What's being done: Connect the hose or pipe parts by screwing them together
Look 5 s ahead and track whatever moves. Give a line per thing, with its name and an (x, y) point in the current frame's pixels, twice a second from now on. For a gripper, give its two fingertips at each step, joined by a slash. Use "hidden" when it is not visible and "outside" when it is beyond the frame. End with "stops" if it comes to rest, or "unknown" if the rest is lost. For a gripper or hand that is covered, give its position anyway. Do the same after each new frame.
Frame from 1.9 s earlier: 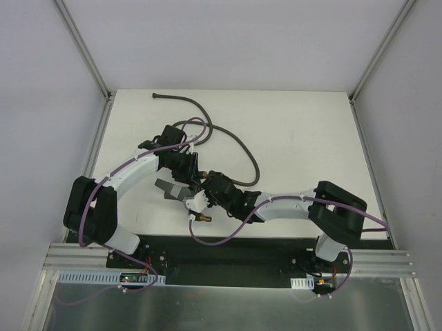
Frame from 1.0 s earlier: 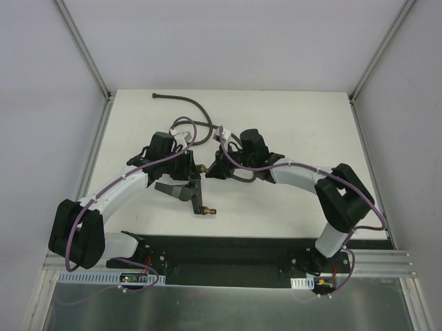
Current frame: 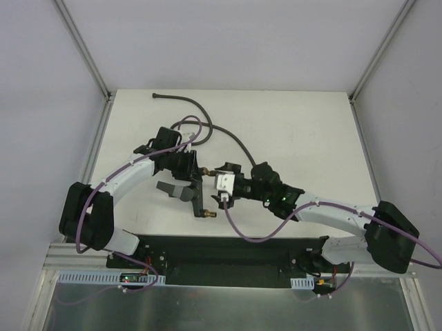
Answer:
robot's right gripper: (212, 193)/(215, 169) (215, 183)/(212, 173) (211, 175)/(210, 172) (209, 179)/(209, 176) (203, 176)/(204, 174) (211, 177)/(220, 161) (213, 194)/(211, 174) (208, 178)/(208, 178) (206, 176)/(206, 176) (207, 184)/(208, 182) (210, 192)/(213, 168)

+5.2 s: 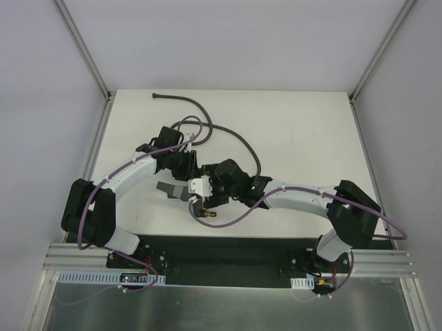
robot's right gripper: (213, 192)/(211, 169) (214, 177)/(213, 172) (210, 182)/(211, 177) (208, 184)/(210, 175) (210, 179)/(210, 176) (208, 181)/(209, 177) (201, 178)/(203, 176) (206, 174)/(212, 170) (211, 191)/(214, 171) (216, 186)/(213, 175) (212, 178)/(211, 174)

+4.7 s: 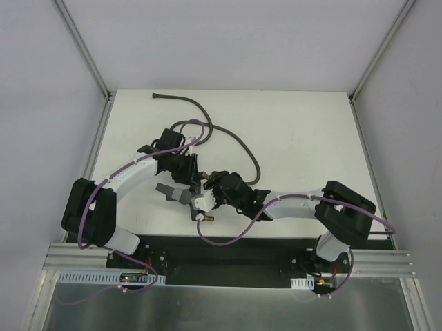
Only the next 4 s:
dark grey faucet with brass fittings: (185, 195) (184, 195) (184, 197) (184, 195) (180, 184) stops
robot's left gripper: (195, 183)/(200, 183) (195, 184)/(200, 184) (193, 184)/(198, 184) (191, 181)/(196, 181) (186, 173)/(191, 172) (183, 175)/(188, 175) (182, 168)/(196, 167) (181, 147)/(203, 149) (167, 169)/(187, 174)
robot's right gripper: (215, 184)/(212, 173) (212, 179)/(211, 176) (208, 183)/(209, 178) (206, 184)/(208, 177) (225, 177)/(241, 161) (251, 172)/(274, 164) (266, 172)/(291, 167) (276, 174)/(302, 171) (278, 178)/(301, 175)

